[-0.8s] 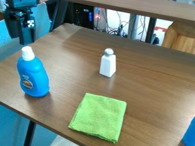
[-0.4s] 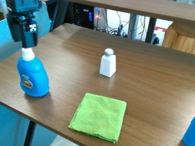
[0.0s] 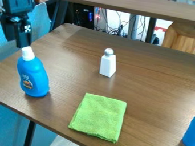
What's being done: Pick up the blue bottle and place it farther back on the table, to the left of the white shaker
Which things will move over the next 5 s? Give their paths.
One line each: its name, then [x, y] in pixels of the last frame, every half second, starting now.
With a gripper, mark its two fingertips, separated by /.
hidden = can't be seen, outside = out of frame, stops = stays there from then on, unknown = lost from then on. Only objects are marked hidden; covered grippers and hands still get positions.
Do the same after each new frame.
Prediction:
blue bottle with white cap: [33, 73] [33, 73] [33, 73] [33, 73] [33, 73] [33, 62] [32, 45] [39, 44] [43, 44] [44, 45] [45, 46]
black robot gripper: [24, 47]/[11, 40] [24, 56]/[11, 49] [27, 58]/[13, 51] [29, 57]/[17, 51] [31, 56]/[20, 52] [30, 44]/[22, 42] [30, 25]/[22, 22] [36, 27]/[30, 24] [39, 28]/[34, 25] [41, 32]/[34, 29] [43, 34]/[35, 31]

